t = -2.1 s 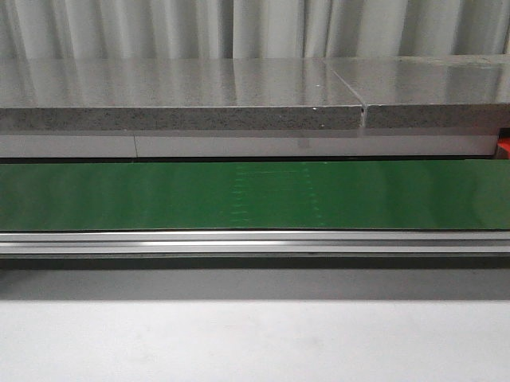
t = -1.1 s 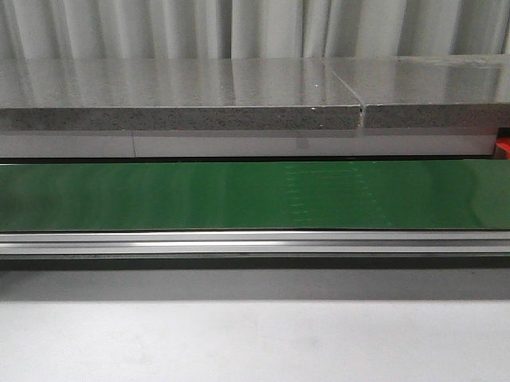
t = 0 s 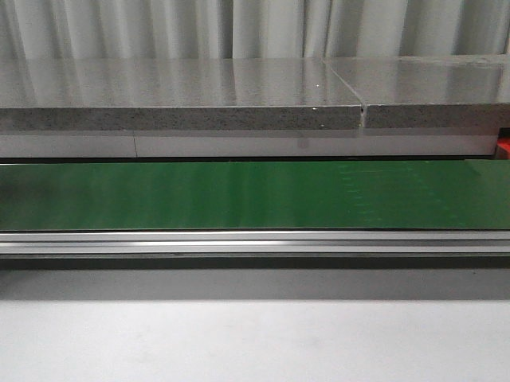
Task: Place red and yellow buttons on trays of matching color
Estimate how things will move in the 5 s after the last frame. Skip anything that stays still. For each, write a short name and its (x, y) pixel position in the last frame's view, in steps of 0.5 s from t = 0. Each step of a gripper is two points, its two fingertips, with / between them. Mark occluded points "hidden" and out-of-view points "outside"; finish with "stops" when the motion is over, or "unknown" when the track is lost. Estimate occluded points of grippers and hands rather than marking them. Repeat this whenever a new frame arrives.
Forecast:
red mushroom push button: hidden (0, 162) (19, 161) (44, 161) (72, 161) (100, 160) (131, 160) (161, 160) (188, 160) (215, 159) (240, 159)

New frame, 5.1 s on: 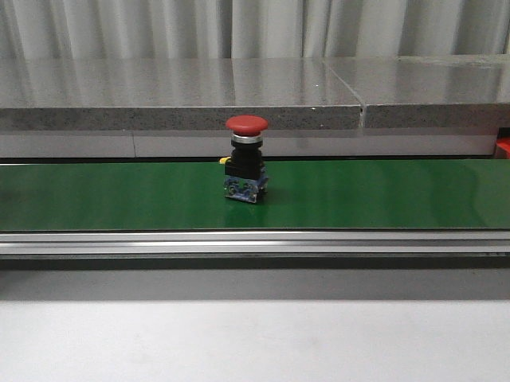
red mushroom push button: (245, 159) (276, 159) (309, 158) (338, 158) (366, 158) (395, 158) (425, 158) (455, 158) (481, 158) (504, 158) hidden
yellow mushroom push button: hidden hidden (3, 162) (18, 159) (43, 159) (68, 158) (96, 158) (124, 158) (152, 158) (181, 158) (209, 158)
robot's right gripper: outside outside outside outside outside outside outside outside outside (487, 133)/outside outside

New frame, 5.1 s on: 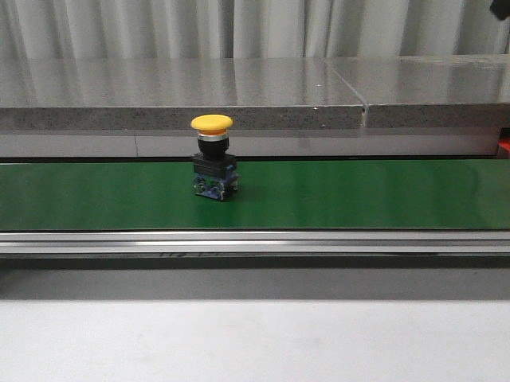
yellow mushroom push button: (214, 158) (243, 157) (271, 157) (300, 156) (329, 156) (357, 156) (386, 156) (415, 156) (445, 155) (473, 156) (488, 158)
robot's right gripper: outside outside outside outside outside outside outside outside (470, 136)/outside (448, 144)/(492, 142) outside

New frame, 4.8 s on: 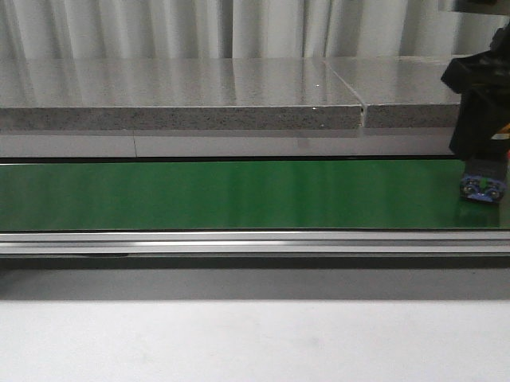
robot's right gripper: (467, 146)/(496, 146) outside outside outside outside outside outside outside outside stops

